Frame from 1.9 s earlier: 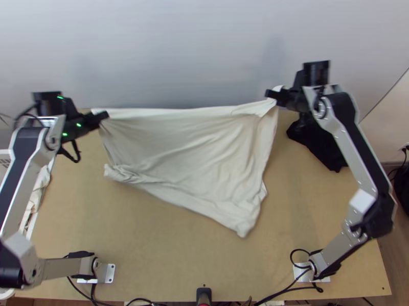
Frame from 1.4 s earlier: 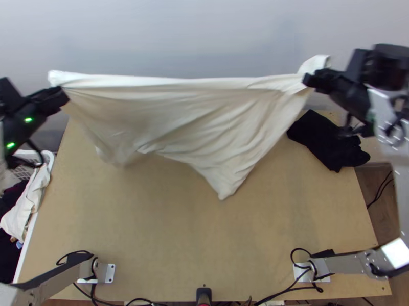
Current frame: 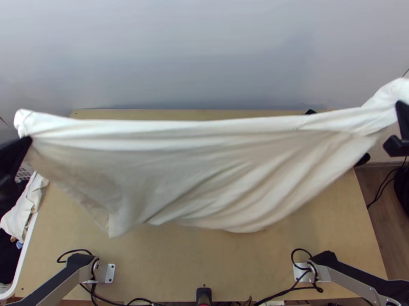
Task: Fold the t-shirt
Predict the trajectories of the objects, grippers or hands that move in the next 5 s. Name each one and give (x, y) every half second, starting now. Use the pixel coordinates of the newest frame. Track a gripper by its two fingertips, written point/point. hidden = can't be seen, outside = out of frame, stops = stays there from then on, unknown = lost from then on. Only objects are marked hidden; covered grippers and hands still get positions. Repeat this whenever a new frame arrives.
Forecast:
white t-shirt: (199, 164) (199, 150) (199, 195) (204, 201) (202, 191) (198, 178) (195, 167) (194, 164) (194, 169) (196, 178) (197, 180)
robot's left gripper: (30, 133)/(30, 133) outside outside (57, 165)/(57, 165) (95, 144)/(95, 144) (111, 127)/(111, 127) (117, 117)/(117, 117) (119, 119)/(119, 119) (115, 128)/(115, 128) (114, 147)/(114, 147) (115, 164)/(115, 164)
robot's right gripper: (399, 96)/(399, 96) outside outside (374, 138)/(374, 138) (295, 120)/(295, 120) (273, 108)/(273, 108) (264, 102)/(264, 102) (263, 108)/(263, 108) (267, 122)/(267, 122) (267, 142)/(267, 142) (269, 158)/(269, 158)

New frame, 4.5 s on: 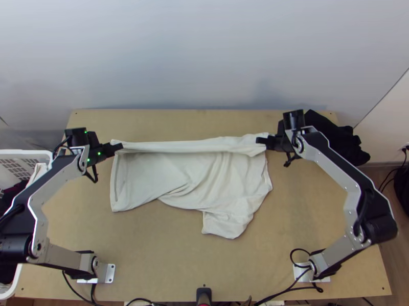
robot's left gripper: (114, 147)/(114, 147) (115, 164)/(115, 164) (112, 173)/(119, 171) (106, 184)/(124, 178) (108, 204)/(125, 202) (113, 207)/(123, 207) (118, 204)/(118, 204) (115, 196)/(115, 196) (114, 195)/(114, 195) (109, 192)/(109, 192) (105, 187)/(105, 187)
robot's right gripper: (267, 142)/(267, 142) (269, 158)/(269, 158) (264, 164)/(278, 166) (268, 155)/(289, 160) (271, 158)/(294, 163) (266, 167)/(288, 171) (248, 201)/(269, 200) (233, 226)/(253, 223) (231, 232)/(241, 230) (242, 212)/(242, 212) (257, 191)/(258, 191)

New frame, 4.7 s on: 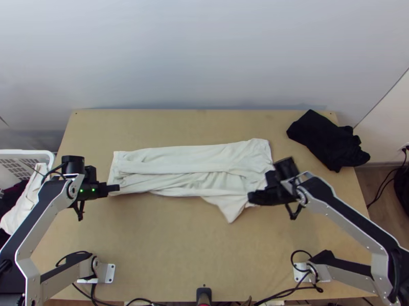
white t-shirt: (198, 173) (197, 170) (198, 173) (199, 176) (199, 176) (199, 176) (199, 175) (198, 170) (198, 166) (198, 163) (197, 160)
robot's left gripper: (108, 191)/(108, 191) (102, 184)/(102, 184) (101, 177)/(106, 175) (103, 178)/(118, 172) (106, 187)/(122, 185) (116, 183)/(117, 183) (105, 195)/(105, 195) (99, 181)/(99, 181) (102, 159)/(102, 159) (107, 151)/(107, 151) (107, 153)/(115, 150)
robot's right gripper: (249, 201)/(249, 201) (261, 189)/(262, 189) (263, 204)/(263, 204) (262, 205)/(263, 205) (261, 205)/(262, 205) (261, 205)/(262, 205) (264, 201)/(264, 201) (265, 180)/(265, 180) (259, 154)/(260, 154) (253, 138)/(254, 138) (247, 140)/(256, 142)

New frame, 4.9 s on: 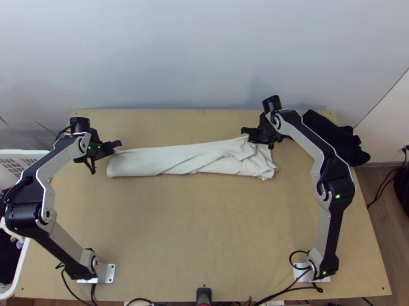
white t-shirt: (197, 160) (197, 160) (198, 160) (199, 160) (200, 159) (197, 156) (190, 150) (182, 149) (182, 150) (195, 152) (208, 154)
robot's left gripper: (110, 152)/(112, 151) (102, 159)/(120, 153) (108, 165)/(126, 161) (118, 169)/(134, 166) (129, 169)/(130, 169) (126, 144)/(126, 144) (123, 129)/(124, 129) (109, 127)/(110, 127) (117, 126)/(118, 126) (162, 125)/(163, 125) (202, 132)/(203, 132)
robot's right gripper: (249, 140)/(253, 141) (246, 133)/(265, 138) (239, 141)/(260, 145) (230, 149)/(251, 151) (218, 156)/(239, 157) (204, 157)/(224, 156) (200, 166)/(219, 165) (195, 150)/(215, 150) (208, 132)/(229, 135) (241, 134)/(262, 138) (272, 146)/(293, 154)

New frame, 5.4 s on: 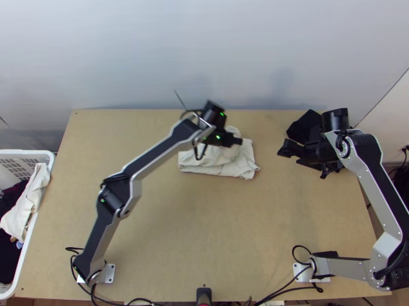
white t-shirt: (219, 156) (220, 157) (220, 157) (221, 158) (221, 158) (221, 158) (221, 158) (221, 158) (222, 156) (222, 154) (242, 145)
robot's left gripper: (233, 140)/(234, 141) (230, 133)/(249, 134) (176, 125)/(196, 123) (170, 138)/(189, 136) (180, 136)/(199, 134) (160, 132)/(180, 129) (138, 141)/(158, 136) (131, 146)/(151, 141) (128, 150)/(149, 144) (126, 150)/(147, 144) (125, 148)/(146, 142)
robot's right gripper: (276, 152)/(297, 161) (273, 150)/(294, 158) (235, 137)/(255, 141) (216, 152)/(236, 153) (222, 147)/(242, 149) (215, 157)/(235, 147) (210, 175)/(222, 156) (211, 177)/(221, 158) (210, 170)/(219, 153) (215, 154)/(216, 153) (228, 134)/(230, 133)

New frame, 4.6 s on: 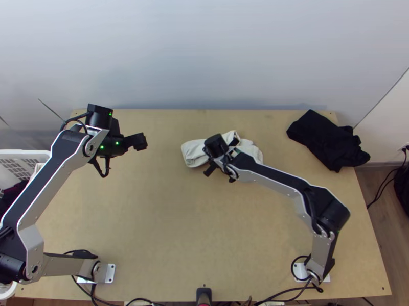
white t-shirt: (222, 154) (246, 143) (288, 136) (349, 137) (367, 139) (347, 135) (338, 136) (330, 137) (327, 138) stops
robot's left gripper: (126, 150)/(147, 144) (125, 149)/(145, 143) (122, 150)/(143, 144) (120, 155)/(141, 149) (115, 157)/(136, 151) (104, 160)/(125, 153) stops
robot's right gripper: (215, 150)/(216, 149) (236, 130)/(238, 129) (296, 113)/(298, 113) (372, 116)/(374, 117) (381, 122)/(383, 123) (339, 110)/(341, 110) (341, 104)/(342, 105) (320, 134)/(329, 136) (332, 112)/(355, 120) (319, 113)/(339, 122) (316, 126)/(334, 135)

